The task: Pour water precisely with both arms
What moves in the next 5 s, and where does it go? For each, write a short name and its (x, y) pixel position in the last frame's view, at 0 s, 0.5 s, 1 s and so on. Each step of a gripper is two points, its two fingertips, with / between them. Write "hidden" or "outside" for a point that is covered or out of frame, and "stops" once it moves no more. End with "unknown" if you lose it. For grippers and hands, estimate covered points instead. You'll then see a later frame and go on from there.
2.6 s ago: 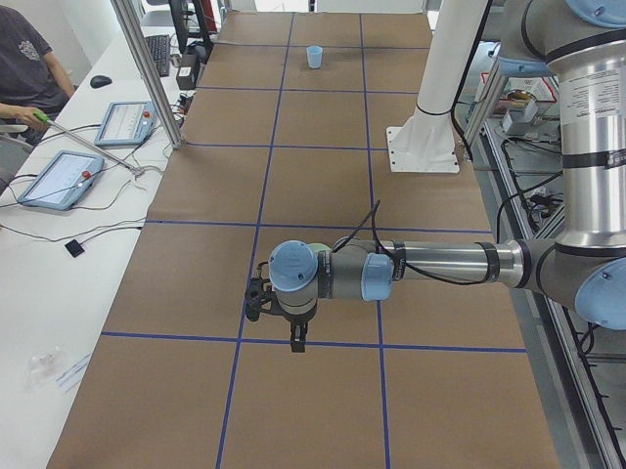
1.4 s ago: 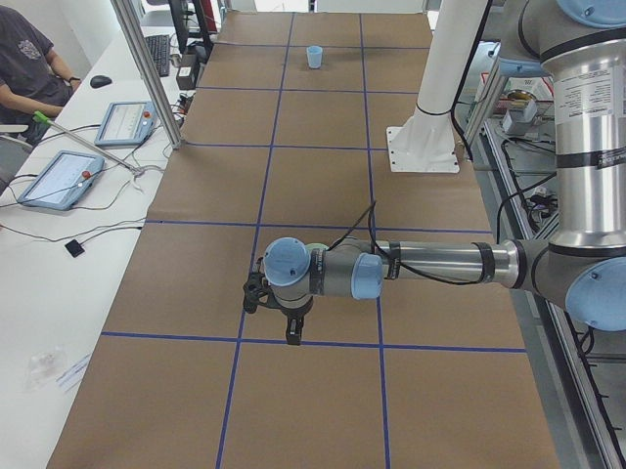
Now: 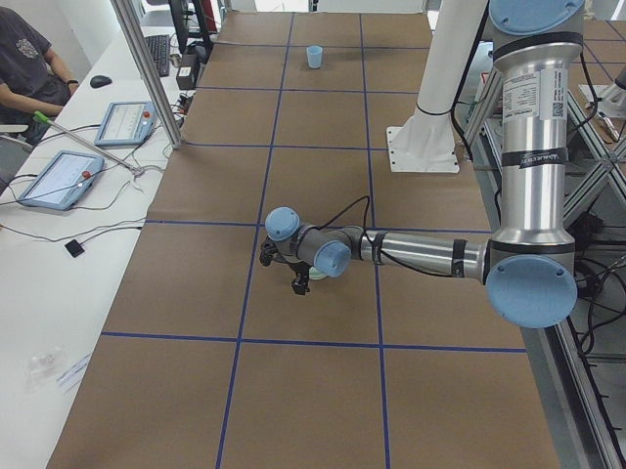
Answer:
light green bowl: (316, 261) (316, 261) (308, 228) (299, 193) (291, 158) (286, 142) (286, 138) (288, 139) stops
robot's left gripper: (307, 290)/(314, 263) (307, 287)/(314, 264) (309, 278)/(311, 271) (294, 233)/(294, 232) (293, 170)/(293, 169) (286, 146)/(286, 146) (293, 148)/(293, 148) (292, 150)/(292, 147) (288, 144)/(287, 129) (292, 151)/(290, 132) (291, 156)/(289, 137)
robot's right gripper: (315, 10)/(314, 4) (315, 11)/(314, 4) (316, 12)/(314, 5) (316, 12)/(314, 5) (315, 13)/(314, 6) (315, 13)/(313, 6) (314, 12)/(312, 5) (313, 12)/(312, 5) (314, 13)/(311, 7) (323, 27)/(316, 22) (328, 44)/(319, 38)

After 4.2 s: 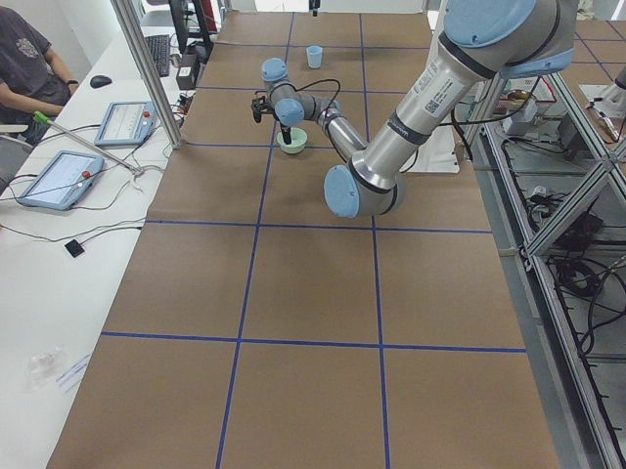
robot's left gripper: (289, 144)/(287, 126) (293, 154)/(290, 134) stops
robot's right gripper: (317, 18)/(312, 11) (326, 38)/(318, 33) (327, 45)/(319, 39) (328, 52)/(319, 45) (325, 59)/(316, 52) (322, 64)/(313, 56) (321, 63)/(312, 56) (318, 61)/(310, 54) stops

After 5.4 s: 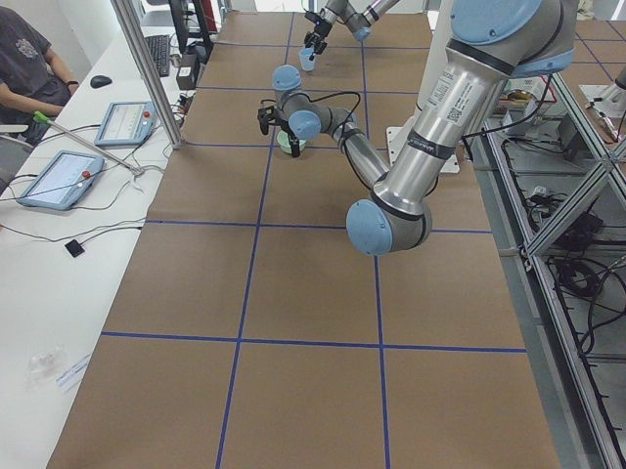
light blue cup: (307, 60) (298, 75) (289, 91) (288, 102) (291, 109) (292, 115) (295, 119) (293, 120) (292, 120) (293, 115) (293, 106)
robot's left gripper: (295, 157)/(292, 136) (284, 168)/(282, 146) (272, 188)/(272, 166) (267, 198)/(268, 176) (267, 199)/(267, 178) (269, 201)/(269, 179) (271, 206)/(271, 184) stops
robot's right gripper: (306, 61)/(299, 56) (285, 73)/(279, 66) (286, 97)/(278, 88) (297, 112)/(286, 102) (296, 117)/(284, 107) stops

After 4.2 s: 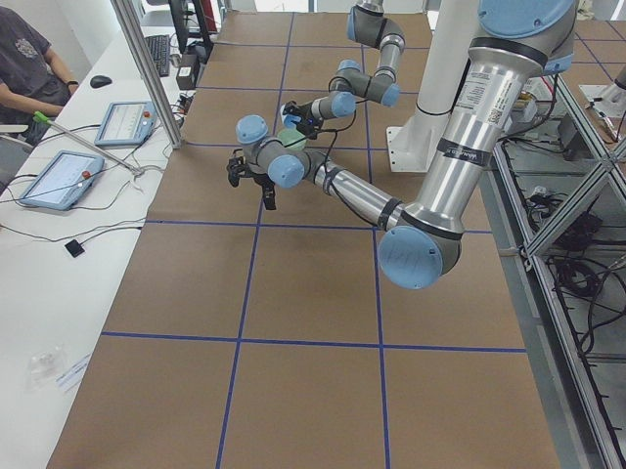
light blue cup: (292, 120) (293, 111) (293, 101) (293, 89) (293, 69) (295, 56) (299, 53) (304, 51) (307, 52) (309, 55) (310, 56)
robot's left gripper: (273, 209)/(272, 186) (273, 208)/(272, 185) (271, 203)/(271, 180) (272, 196)/(272, 173) (274, 190)/(273, 167) stops
robot's right gripper: (296, 120)/(285, 113) (296, 120)/(285, 111) (298, 118)/(289, 105) (298, 93)/(292, 80) (296, 70)/(292, 58) (300, 57)/(297, 48) (304, 55)/(304, 49) (306, 50)/(306, 44) (307, 52)/(307, 46) (309, 56)/(309, 50) (311, 58)/(311, 51)

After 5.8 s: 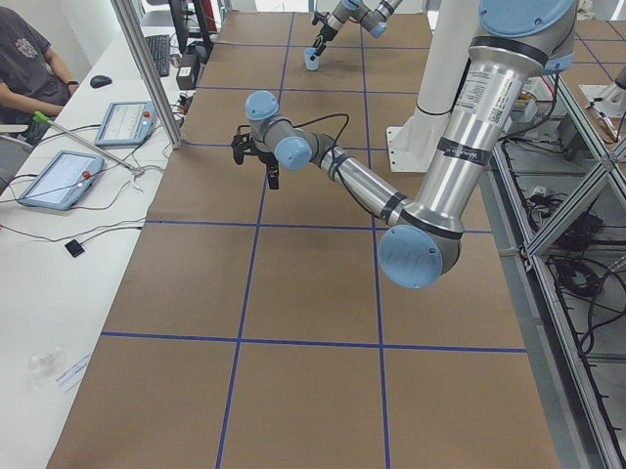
light green bowl: (291, 141) (291, 141) (291, 141) (291, 141) (291, 141) (291, 141) (291, 142) (290, 145) (295, 186) (297, 225) (295, 255)
robot's left gripper: (275, 188)/(275, 165) (276, 188)/(275, 166) (280, 181)/(278, 159) (286, 161)/(282, 142) (293, 157)/(289, 140) (297, 157)/(295, 143) (298, 151)/(298, 151) (292, 154)/(292, 153) (296, 196)/(296, 195) (293, 243)/(293, 243) (292, 270)/(292, 270)
robot's right gripper: (312, 59)/(312, 50) (313, 56)/(313, 47) (313, 48)/(313, 40) (303, 29)/(302, 23) (297, 13)/(296, 7) stops

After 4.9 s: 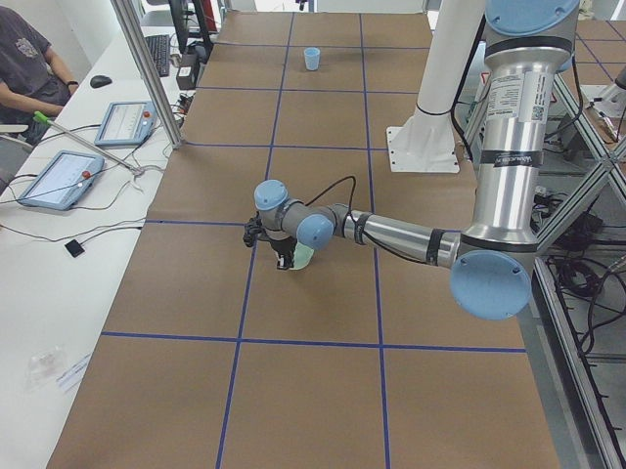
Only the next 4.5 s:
light green bowl: (295, 253) (295, 261) (295, 268) (295, 274) stops
robot's left gripper: (291, 267)/(291, 267) (293, 279)/(293, 278) (283, 280)/(286, 260) (268, 278)/(276, 247) (277, 297)/(283, 265) (287, 307)/(291, 274) (289, 304)/(292, 271) (295, 298)/(299, 265) (301, 310)/(303, 277) (307, 316)/(307, 282)

